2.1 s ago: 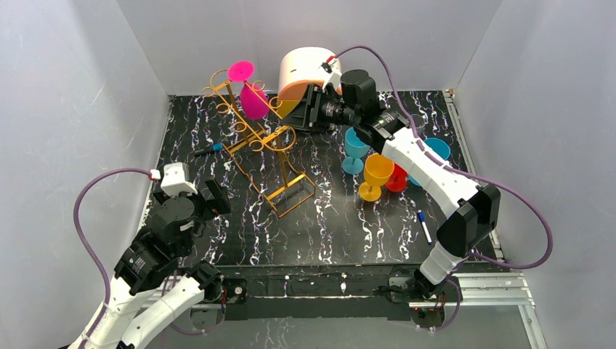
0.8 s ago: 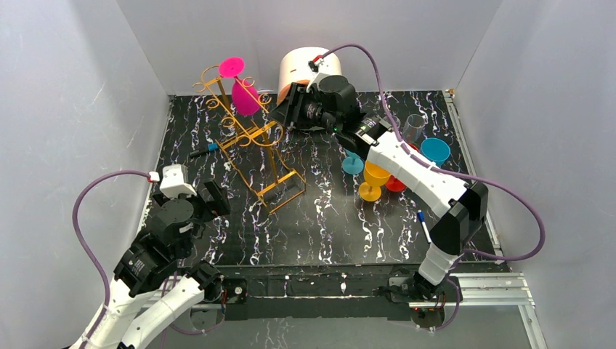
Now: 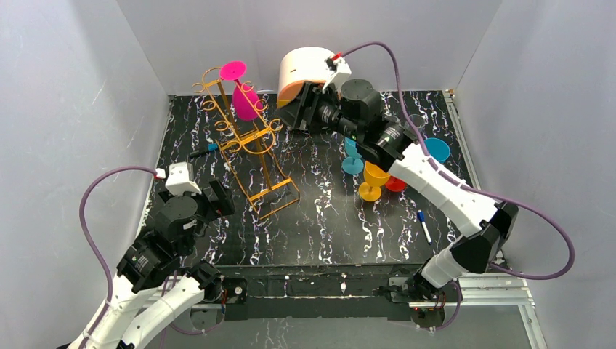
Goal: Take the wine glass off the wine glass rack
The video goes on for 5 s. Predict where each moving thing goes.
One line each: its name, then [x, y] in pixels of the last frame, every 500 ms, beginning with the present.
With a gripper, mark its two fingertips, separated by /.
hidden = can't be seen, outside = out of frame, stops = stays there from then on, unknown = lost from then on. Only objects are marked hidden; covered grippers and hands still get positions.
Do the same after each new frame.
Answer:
pink wine glass: [243, 94] [243, 94] [246, 98] [252, 106] [253, 107] [253, 107] [253, 104] [256, 98] [266, 84] [268, 78] [274, 75]
gold wire wine glass rack: [248, 146] [248, 146] [247, 150] [245, 159] [244, 160] [244, 160] [244, 160] [246, 158] [253, 146] [254, 142] [254, 142]
robot's left gripper: [199, 193]/[229, 189] [204, 194]/[234, 191] [208, 193]/[238, 190] [209, 193]/[239, 191] [208, 193]/[238, 191] [209, 194]/[238, 192] [210, 195]/[239, 193] [210, 195]/[239, 193] stops
robot's right gripper: [276, 111]/[293, 111] [254, 110]/[272, 109] [256, 132]/[268, 128] [259, 152]/[270, 146] [268, 102]/[286, 101] [249, 75]/[262, 82] [250, 76]/[256, 81] [250, 81]/[253, 83] [269, 66]/[269, 66] [273, 62]/[273, 62] [277, 62]/[277, 62]

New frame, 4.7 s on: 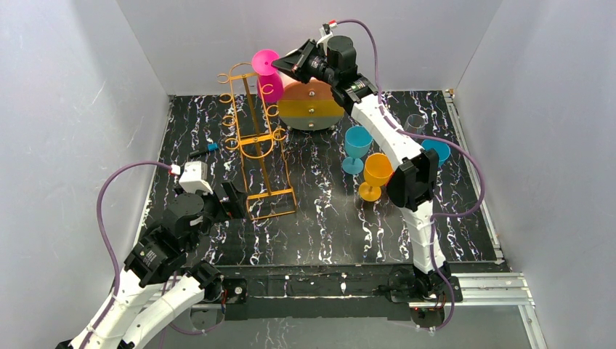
pink wine glass: [269, 78] [278, 72] [298, 73] [315, 119] [324, 167] [317, 190] [303, 202] [297, 196] [300, 197] [306, 190] [307, 185]
robot's left gripper: [216, 194]/[245, 193] [215, 195]/[244, 194] [215, 193]/[244, 194] [241, 190]/[265, 201] [272, 193]/[289, 207] [293, 206]/[303, 213] [295, 207]/[297, 210] [295, 210]/[295, 210] [296, 208]/[299, 211] [298, 199]/[300, 202] [301, 201]/[301, 201]
robot's right gripper: [275, 62]/[275, 62] [284, 56]/[284, 56] [300, 58]/[300, 58] [324, 107]/[324, 107] [331, 165]/[331, 165] [324, 186]/[324, 186] [308, 198]/[308, 198] [305, 199]/[305, 198] [304, 196]/[304, 196] [314, 192]/[314, 191] [313, 193]/[313, 193]

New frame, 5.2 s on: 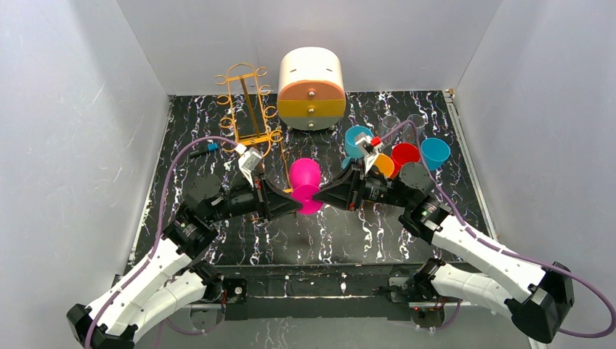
pink wine glass: [306, 184] [297, 189] [298, 197] [301, 206] [302, 205] [305, 207] [303, 206] [307, 208] [308, 208] stops
robot's left gripper: [300, 202]/[300, 202] [295, 210]/[295, 210] [287, 231]/[287, 231] [286, 238]/[286, 238] [287, 238]/[287, 238] [287, 241]/[287, 241] [286, 240]/[286, 240] [288, 242]/[288, 242] [289, 239]/[289, 239] [289, 240]/[289, 240] [287, 221]/[286, 248]
robot's right gripper: [312, 195]/[313, 193] [316, 189]/[324, 175] [312, 172]/[329, 170] [318, 162]/[331, 162] [305, 164]/[314, 164] [303, 174]/[308, 176] [312, 167]/[315, 171] [312, 172]/[314, 174] [311, 172]/[314, 174] [310, 182]/[310, 182] [308, 181]/[308, 181]

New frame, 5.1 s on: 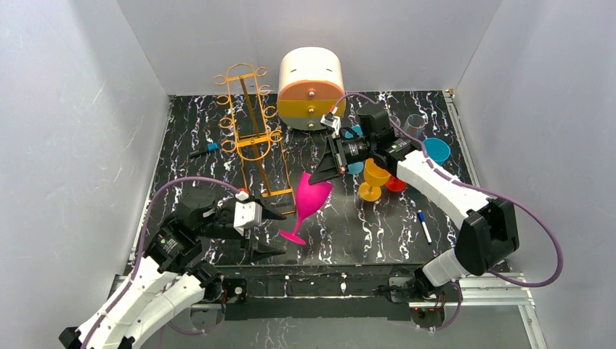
pink wine glass: [309, 203] [326, 185] [332, 176] [335, 172] [336, 176] stops
robot's left gripper: [286, 219]/[285, 249] [264, 200]/[282, 222] [212, 194]/[242, 192] [218, 203]/[247, 198] [205, 202]/[233, 193] [192, 192]/[221, 181] [181, 195]/[211, 182] [179, 196]/[209, 183] [170, 182]/[202, 171] [143, 144]/[174, 131] [140, 134]/[172, 120]
robot's right gripper: [309, 181]/[309, 181] [327, 171]/[327, 171] [334, 163]/[334, 163] [335, 160]/[335, 160] [331, 170]/[331, 170] [327, 172]/[327, 172] [329, 172]/[329, 172] [321, 172]/[333, 166] [320, 137]/[349, 122] [399, 84]/[431, 88] [397, 94]/[428, 98]

